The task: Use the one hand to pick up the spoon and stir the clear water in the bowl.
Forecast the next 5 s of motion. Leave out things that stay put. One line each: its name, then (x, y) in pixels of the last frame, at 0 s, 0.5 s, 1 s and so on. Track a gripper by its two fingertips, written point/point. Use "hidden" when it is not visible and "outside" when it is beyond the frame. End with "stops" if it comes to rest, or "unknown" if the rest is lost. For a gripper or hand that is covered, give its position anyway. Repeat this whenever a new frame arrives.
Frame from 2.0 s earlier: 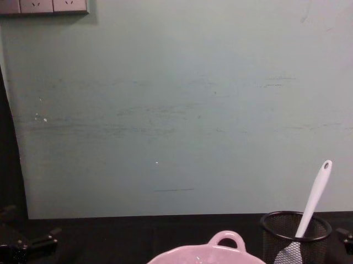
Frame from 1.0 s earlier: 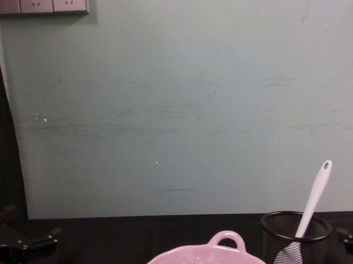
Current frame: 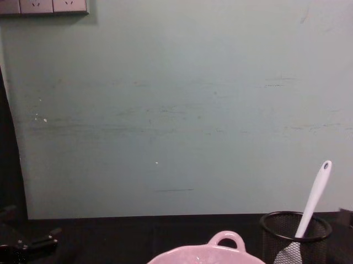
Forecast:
white spatula spoon: (304, 222) (304, 222) (304, 222) (304, 222) (303, 220) (301, 204) (299, 162) (299, 146) (299, 147) (260, 130) (208, 214)
robot's right gripper: (343, 216)/outside (311, 181)/(339, 202) (304, 160)/(327, 184) (310, 162)/(326, 181) (317, 168)/(323, 175) (315, 150)/(319, 152) (305, 95)/(310, 95) (304, 85)/(309, 84) (304, 85)/(309, 85) (256, 69)/(260, 68) (201, 157)/(207, 155)

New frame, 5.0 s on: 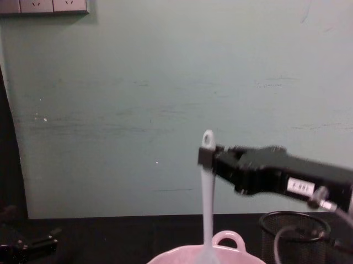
white spatula spoon: (208, 214) (185, 238) (177, 225) (203, 222) (229, 219) (206, 245) (175, 229) (197, 214) (218, 218) (193, 234) (177, 226)
robot's right gripper: (201, 157)/(207, 155) (180, 175)/(186, 172) (171, 168)/(177, 166) (206, 160)/(210, 158) (224, 163)/(228, 161) (196, 183)/(202, 180) (167, 170)/(172, 168) (191, 155)/(196, 154) (221, 160)/(226, 159) (188, 176)/(194, 173) (161, 170)/(167, 168)

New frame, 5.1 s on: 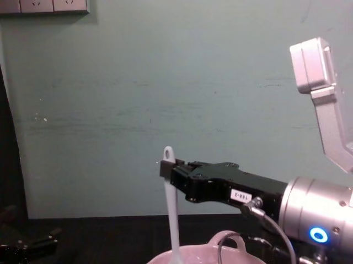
white spatula spoon: (174, 223) (191, 227) (208, 231) (214, 225) (218, 217) (222, 209) (211, 228) (181, 232) (188, 223) (209, 214) (193, 216)
robot's right gripper: (165, 167)/(171, 165) (209, 159)/(214, 158) (214, 164)/(219, 162) (164, 174)/(170, 172) (166, 160)/(172, 159) (215, 154)/(219, 153) (212, 167)/(217, 165) (160, 175)/(165, 173) (171, 163)/(176, 162) (211, 160)/(216, 158) (183, 174)/(188, 172)

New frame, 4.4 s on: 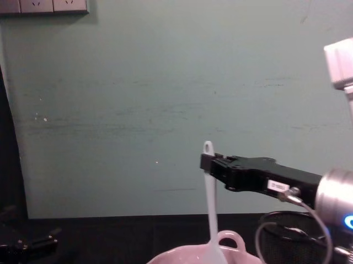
white spatula spoon: (212, 213) (197, 216) (181, 218) (176, 218) (227, 213) (207, 232) (161, 233) (183, 218) (225, 217) (181, 232) (208, 179)
robot's right gripper: (205, 160)/(210, 158) (197, 168)/(202, 166) (153, 172)/(159, 170) (168, 161)/(174, 160) (221, 157)/(226, 156) (200, 169)/(205, 167) (147, 172)/(153, 170) (175, 161)/(180, 160) (219, 160)/(224, 159) (168, 174)/(174, 172) (193, 111)/(199, 109)

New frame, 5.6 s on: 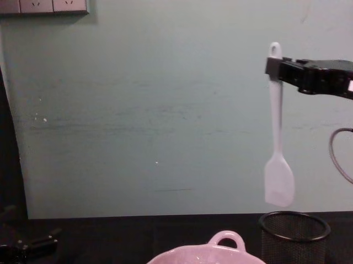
white spatula spoon: (278, 129) (285, 155) (287, 183) (288, 203) (288, 211) (294, 216) (299, 213) (303, 221) stops
black mesh utensil holder: (294, 246) (294, 246) (294, 246) (294, 246) (294, 246) (293, 246) (292, 247) (287, 247) stops
robot's right gripper: (273, 66)/(278, 65) (284, 105)/(289, 104) (282, 135)/(287, 135) (284, 141)/(289, 141) (288, 153)/(293, 154) (299, 160)/(304, 161) (308, 159)/(313, 161) (313, 174)/(319, 177) (323, 166)/(347, 175) outside outside

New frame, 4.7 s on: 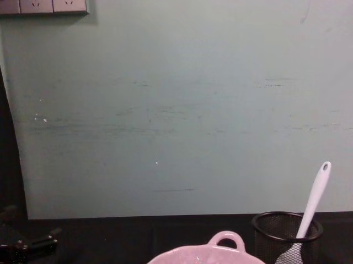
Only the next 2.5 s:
robot's right gripper: outside (352, 221)/outside (345, 230)/outside stops

